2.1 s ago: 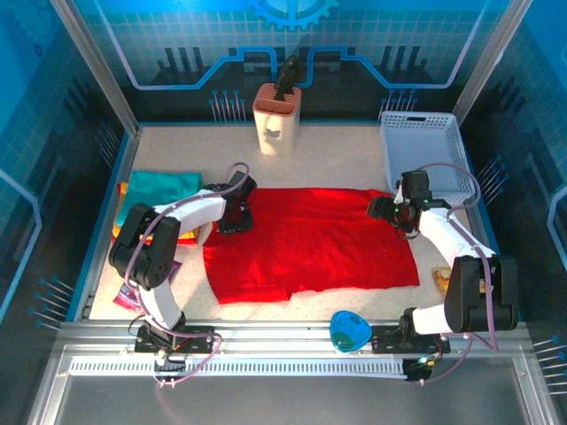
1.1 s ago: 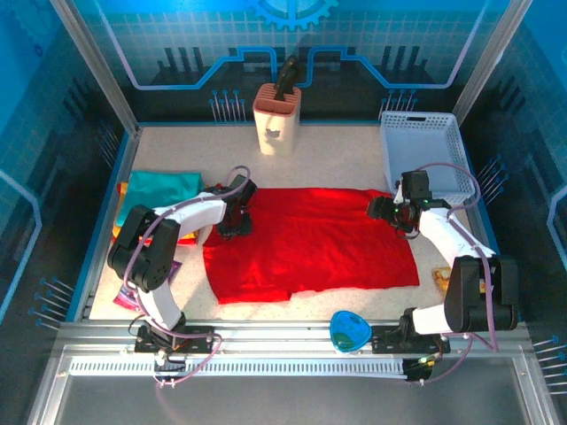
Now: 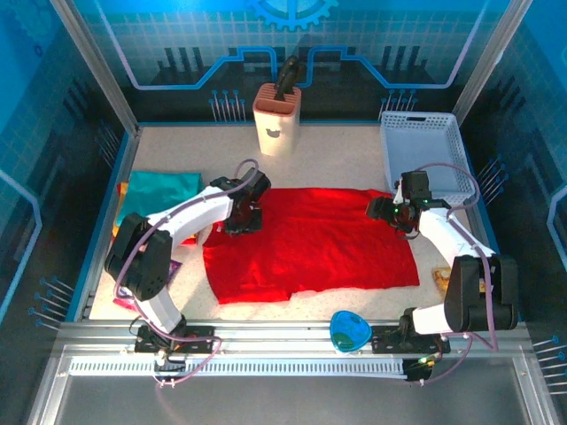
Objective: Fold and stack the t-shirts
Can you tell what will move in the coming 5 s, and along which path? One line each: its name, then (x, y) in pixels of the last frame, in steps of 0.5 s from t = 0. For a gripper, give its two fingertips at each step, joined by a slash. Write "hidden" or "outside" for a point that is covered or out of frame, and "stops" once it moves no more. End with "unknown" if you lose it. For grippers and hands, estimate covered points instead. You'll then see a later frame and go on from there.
robot's left gripper: (246, 231)/(247, 231) (268, 238)/(268, 238) (260, 242)/(275, 244) (218, 240)/(235, 236) (216, 242)/(228, 237) (226, 239)/(226, 239) (222, 241)/(233, 235) (213, 217)/(225, 212) (216, 184)/(227, 182) (213, 184)/(223, 182) (214, 188)/(222, 188)
robot's right gripper: (372, 212)/(392, 220) (371, 214)/(392, 222) (371, 215)/(391, 223) (369, 214)/(390, 222) (368, 215)/(389, 223) (368, 215)/(389, 223) (368, 215)/(389, 223) (361, 216)/(383, 222) (351, 192)/(377, 196) (351, 197)/(376, 199) (366, 194)/(391, 199)

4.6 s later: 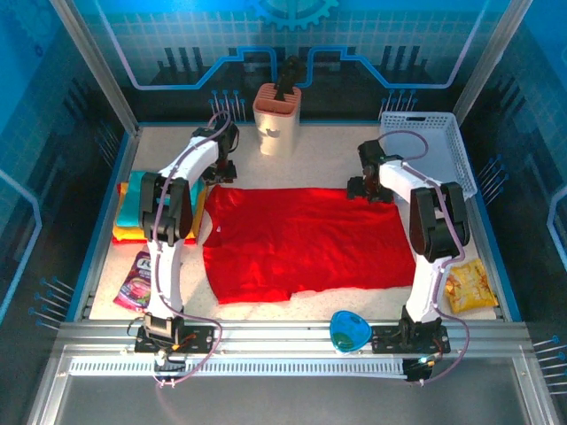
robot's left gripper: (213, 185)/(223, 184) (214, 188)/(221, 188) (216, 188)/(216, 188) (211, 189)/(211, 189) (211, 185)/(212, 184) (212, 177)/(223, 172) (237, 209)/(248, 207) (231, 220)/(244, 217) (215, 263)/(232, 258) (218, 302)/(235, 295) (226, 298)/(240, 290)
robot's right gripper: (354, 197)/(379, 200) (367, 193)/(392, 197) (357, 197)/(382, 200) (364, 198)/(386, 203) (370, 197)/(392, 203) (374, 189)/(397, 195) (371, 193)/(388, 197) (364, 184)/(388, 191) (367, 203)/(397, 212) (383, 244)/(411, 259) (384, 261)/(409, 277)

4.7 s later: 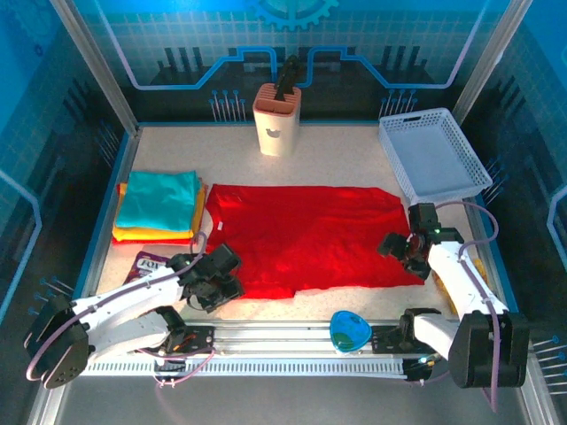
red t-shirt: (310, 239) (308, 234) (307, 230) (306, 224) stops
robot's left gripper: (221, 303)/(237, 295) (228, 297)/(241, 290) (233, 283)/(234, 283) (229, 233)/(231, 232) (230, 233)/(241, 228) (240, 257)/(250, 254) (241, 254)/(250, 252) (248, 247)/(251, 246) (246, 246)/(247, 246) (244, 241)/(245, 240) (241, 246)/(241, 246)
robot's right gripper: (384, 252)/(410, 269) (383, 267)/(404, 282) (391, 259)/(392, 260) (380, 222)/(385, 226) (371, 211)/(394, 228) (372, 218)/(394, 233) (371, 218)/(393, 233) (390, 217)/(406, 228) (390, 228)/(399, 235) (392, 226)/(397, 230) (395, 229)/(396, 229)

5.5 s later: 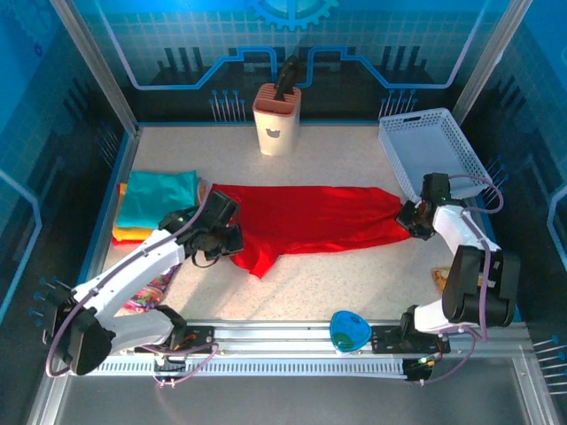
robot's left gripper: (236, 247)/(237, 247) (230, 277)/(231, 277) (222, 274)/(235, 269) (218, 284)/(226, 280) (220, 296)/(229, 292) (222, 295)/(226, 293) (224, 292)/(225, 292) (220, 275)/(221, 274) (205, 270)/(206, 269) (204, 252)/(204, 252) (209, 220)/(209, 219)
robot's right gripper: (402, 224)/(403, 225) (405, 235)/(405, 235) (403, 235)/(403, 235) (402, 234)/(402, 235) (401, 234)/(402, 235) (401, 234)/(402, 235) (403, 234)/(403, 235) (410, 238)/(410, 238) (419, 248)/(420, 248) (417, 256)/(417, 256) (406, 248)/(406, 249)

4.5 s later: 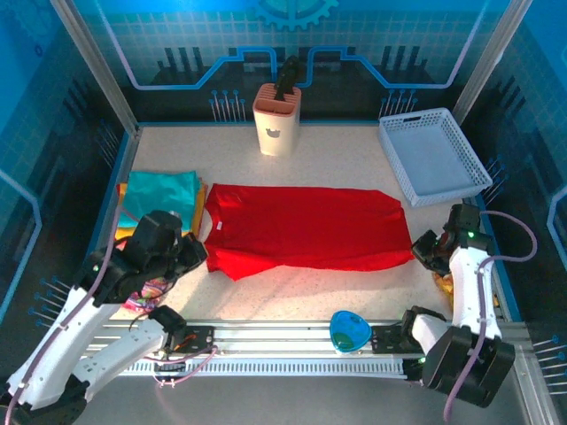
robot's left gripper: (204, 253)/(204, 253) (209, 220)/(209, 220) (208, 212)/(208, 211) (212, 211)/(212, 211) (215, 197)/(216, 197) (219, 183)/(220, 182) (220, 188)/(220, 188) (222, 202)/(236, 195) (237, 232)/(249, 225) (238, 233)/(248, 227) (245, 217)/(246, 217)
robot's right gripper: (417, 256)/(417, 256) (406, 249)/(406, 249) (406, 231)/(406, 231) (404, 224)/(407, 227) (405, 222)/(407, 225) (404, 222)/(407, 225) (398, 207)/(406, 223) (396, 209)/(405, 226) stops

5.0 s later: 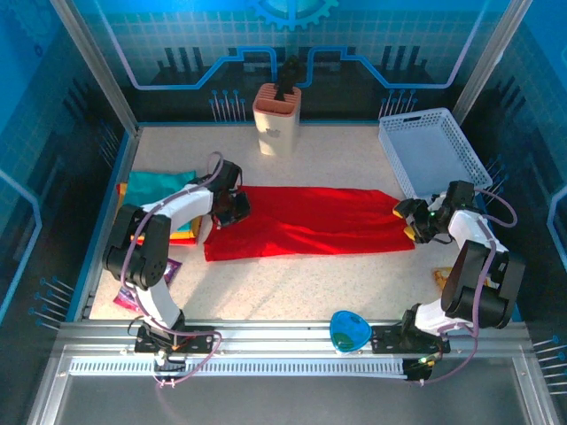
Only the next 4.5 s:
robot's left gripper: (245, 217)/(246, 216) (251, 197)/(251, 197) (247, 192)/(260, 188) (244, 221)/(260, 217) (237, 247)/(253, 243) (236, 247)/(252, 244) (222, 238)/(238, 234) (217, 256)/(231, 253) (208, 258)/(221, 254) (219, 232)/(233, 227)
robot's right gripper: (395, 212)/(404, 229) (396, 212)/(405, 229) (393, 213)/(406, 233) (384, 219)/(398, 238) (383, 213)/(398, 233) (384, 196)/(397, 214) (363, 191)/(382, 203) (371, 232)/(388, 245) (384, 232)/(398, 248) (373, 212)/(393, 222)

